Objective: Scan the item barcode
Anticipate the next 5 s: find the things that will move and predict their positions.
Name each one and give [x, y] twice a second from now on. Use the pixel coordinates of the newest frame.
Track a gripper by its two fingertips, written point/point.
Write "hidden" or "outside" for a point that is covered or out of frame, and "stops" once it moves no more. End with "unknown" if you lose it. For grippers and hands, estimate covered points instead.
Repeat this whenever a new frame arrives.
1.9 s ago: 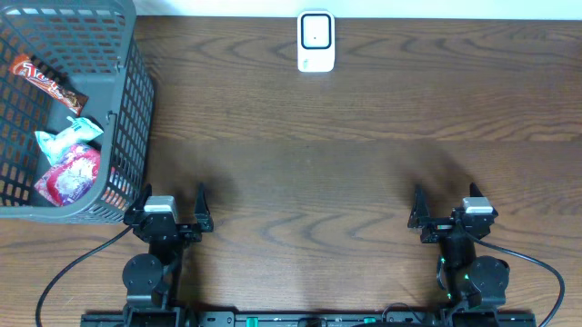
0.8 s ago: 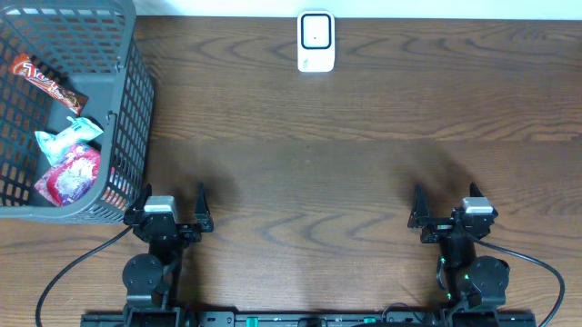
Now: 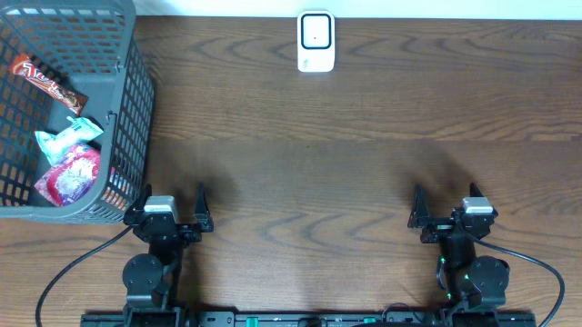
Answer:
left gripper: [147, 184]/[201, 183] [147, 184]/[201, 183] [147, 184]/[201, 183] [147, 184]/[201, 183] [147, 184]/[201, 183] [167, 184]/[211, 183] [174, 172]/[207, 186] [173, 132]/[199, 127] [101, 57]/[125, 77] [46, 48]/[74, 75] [42, 85]/[65, 101]

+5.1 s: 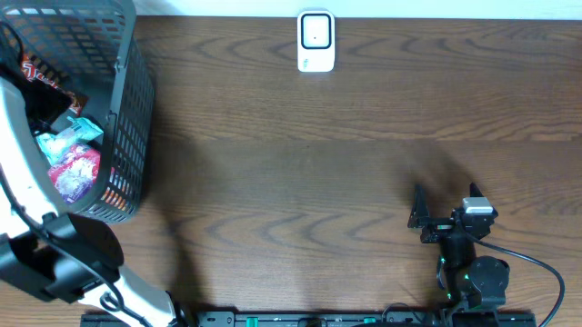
pink and purple packet: [75, 175] [75, 175] [75, 175] [75, 177] [76, 178] [76, 178] [77, 180] [73, 172] [52, 135] [118, 65] [205, 54]
left gripper: [44, 94]/[65, 107] [64, 123]/[86, 136] [65, 145]/[91, 158] [71, 156]/[91, 165] [61, 135]/[79, 143] [61, 128]/[83, 135] [72, 154]/[95, 162] [74, 161]/[86, 166] [50, 124]/[64, 132] [113, 67]/[128, 79] [201, 59]/[217, 73]

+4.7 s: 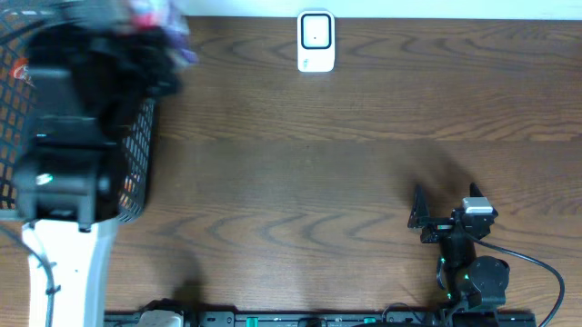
pink and purple packet: [159, 29] [245, 76] [315, 116] [336, 130] stops
small orange packet: [120, 191] [120, 191] [120, 191] [120, 191] hidden [120, 191] [120, 191] [120, 193] [119, 196] [115, 196] [73, 148]
left gripper: [153, 38]/[168, 53] [243, 78]/[259, 91] [311, 106]/[331, 119] [275, 80]/[303, 99] [127, 40]/[151, 64] [39, 110]/[61, 121] [68, 147]/[94, 139] [82, 166]/[106, 156] [88, 176]/[109, 172] [92, 183]/[108, 184] [55, 136]/[68, 144]

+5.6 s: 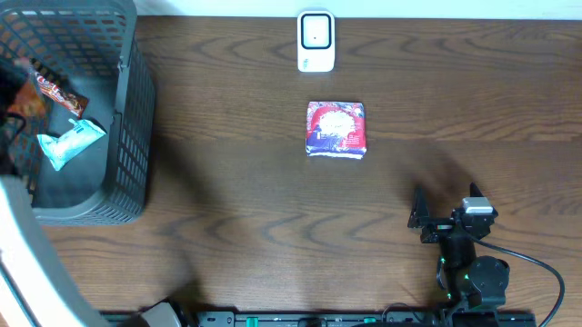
small orange packet: [25, 94] [133, 64] [236, 94] [261, 114] [286, 134] stops
light teal packet: [71, 143] [71, 143] [71, 143] [71, 143] [71, 143] hidden hidden [71, 143] [71, 143] [72, 143] [60, 134]
left gripper: [13, 84]/[22, 98] [116, 50]/[120, 73] [231, 78]/[226, 100] [262, 96]/[250, 115] [293, 114]/[275, 130] [184, 54]/[193, 76] [79, 39]/[103, 62] [29, 83]/[52, 90] [49, 114]/[73, 104] [64, 134]/[80, 124] [56, 128]/[68, 121]

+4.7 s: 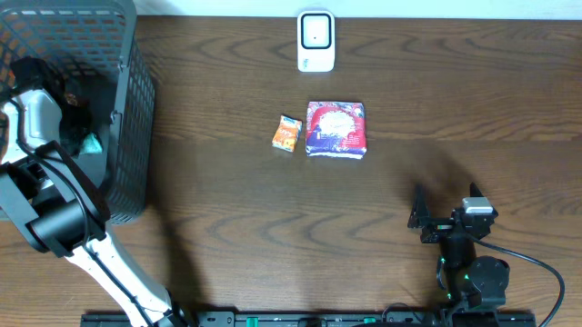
light teal packet: [73, 143] [52, 128] [51, 61] [204, 29] [339, 59] [375, 112] [378, 125] stops
left gripper: [69, 139]/[80, 132] [47, 121]/[59, 114] [44, 59]/[59, 66] [193, 26]/[206, 44] [330, 55]/[340, 71] [369, 102]/[379, 112] [355, 80]/[375, 88] [212, 22]/[236, 36] [133, 30]/[159, 39] [77, 56]/[105, 55] [33, 79]/[62, 70]

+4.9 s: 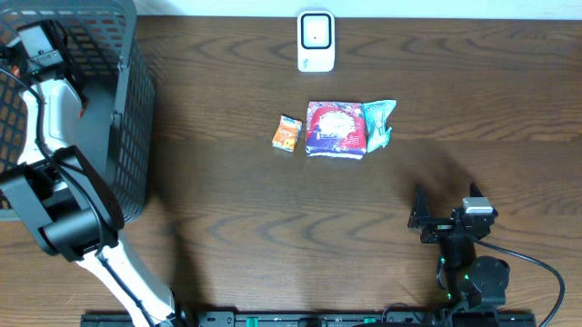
red candy bar: [49, 87] [49, 87] [51, 89] hidden hidden [198, 55] [242, 102] [252, 115] [251, 120] stops
left gripper: [32, 77]/[62, 68] [38, 86]/[62, 75] [46, 90]/[57, 81] [28, 62]/[39, 57] [59, 40]/[72, 41] [193, 56]/[207, 62] [236, 105]/[249, 105] [246, 117]/[259, 117] [240, 118]/[262, 118] [227, 98]/[253, 98] [185, 60]/[189, 107]

